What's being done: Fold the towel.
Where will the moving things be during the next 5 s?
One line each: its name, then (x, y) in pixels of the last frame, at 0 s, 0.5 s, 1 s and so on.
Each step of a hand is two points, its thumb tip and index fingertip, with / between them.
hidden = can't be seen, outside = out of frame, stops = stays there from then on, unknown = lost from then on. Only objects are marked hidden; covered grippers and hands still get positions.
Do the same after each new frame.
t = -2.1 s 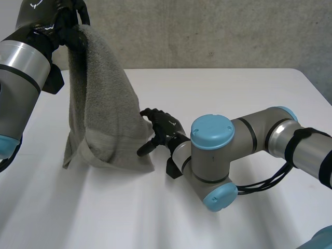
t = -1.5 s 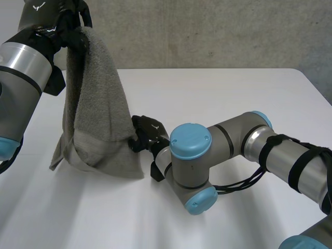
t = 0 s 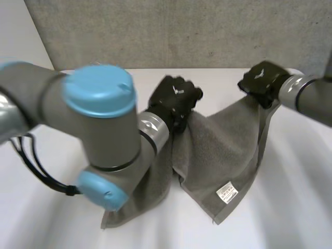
gray towel: (196, 154) (186, 144) (182, 140) (182, 140) (182, 140) (182, 140) (182, 140) (181, 138) (180, 135) (179, 133) (174, 106)
left hand: (179, 130)/(199, 98) (158, 110)/(175, 62) (145, 130)/(157, 75) (136, 176)/(143, 122) (133, 203)/(136, 151) (136, 205)/(140, 152) (137, 205)/(141, 152) (138, 206)/(143, 154) (142, 207)/(146, 155) (137, 189)/(140, 149) (121, 148)/(124, 117)
right hand: (265, 106)/(241, 87) (255, 94)/(232, 60) (241, 117)/(219, 77) (225, 162)/(202, 122) (211, 189)/(188, 152) (209, 183)/(194, 148) (211, 178)/(199, 144) (215, 168)/(200, 141) (227, 152)/(211, 128) (233, 146)/(218, 121) (242, 119)/(227, 96)

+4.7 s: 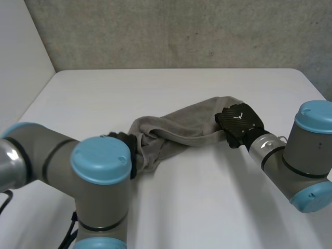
gray towel: (179, 132) (171, 90) (163, 47) (156, 5) (165, 112) (163, 132) (162, 134) (162, 134) (162, 134) (165, 118) (174, 99)
left hand: (133, 175)/(134, 143) (114, 129)/(118, 99) (94, 83)/(102, 55) (75, 37)/(86, 10) (91, 135)/(105, 105) (95, 153)/(116, 117) (112, 164)/(128, 121) (117, 161)/(122, 120) (97, 150)/(100, 117) (68, 121)/(74, 85) (44, 56)/(58, 8)
right hand: (234, 146)/(218, 120) (247, 101)/(233, 80) (260, 56)/(247, 40) (273, 10)/(262, 0) (248, 126)/(227, 103) (250, 149)/(227, 124) (251, 153)/(228, 128) (250, 156)/(227, 130) (251, 155)/(228, 129) (272, 112)/(249, 82) (310, 50)/(282, 18)

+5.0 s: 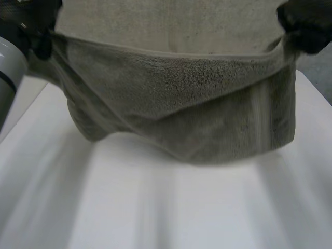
gray towel: (174, 99) (163, 60) (166, 85) (166, 104) (166, 123) (168, 130) (171, 128) (172, 132) (171, 133) (173, 131) (176, 128)
left hand: (44, 56)/(58, 8) (65, 22)/(70, 0) (88, 99)/(98, 69) (86, 126)/(98, 96) (83, 153)/(99, 123) (76, 169)/(94, 139) (64, 172)/(83, 141) (26, 141)/(50, 100) (67, 123)/(82, 94) (93, 111)/(103, 86) (87, 112)/(98, 73)
right hand: (310, 50)/(282, 18) (283, 2)/(270, 0) (256, 95)/(237, 73) (266, 115)/(246, 90) (276, 135)/(255, 108) (285, 141)/(264, 113) (291, 138)/(270, 110) (315, 142)/(286, 112) (285, 129)/(265, 106) (269, 123)/(255, 95) (271, 116)/(257, 77)

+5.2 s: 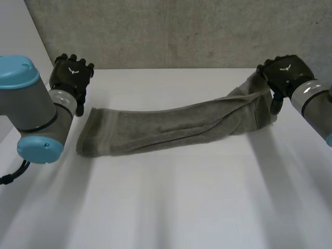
gray towel: (177, 127) (176, 129) (176, 128) (177, 129) (192, 134) (230, 145) (202, 144) (196, 144) (196, 144) (196, 143) (186, 145)
left hand: (79, 114)/(91, 67) (83, 131)/(96, 87) (85, 142)/(99, 102) (87, 155)/(103, 120) (89, 153)/(103, 120) (91, 147)/(106, 111) (97, 143)/(113, 97) (123, 140)/(141, 93) (153, 145)/(170, 102) (141, 145)/(157, 98) (122, 132)/(137, 78)
right hand: (274, 112)/(259, 70) (270, 112)/(257, 83) (269, 123)/(257, 95) (278, 137)/(264, 114) (288, 139)/(273, 119) outside (173, 157)/(150, 137) (214, 149)/(191, 114) (256, 161)/(239, 132) (251, 151)/(236, 125) (210, 143)/(195, 115)

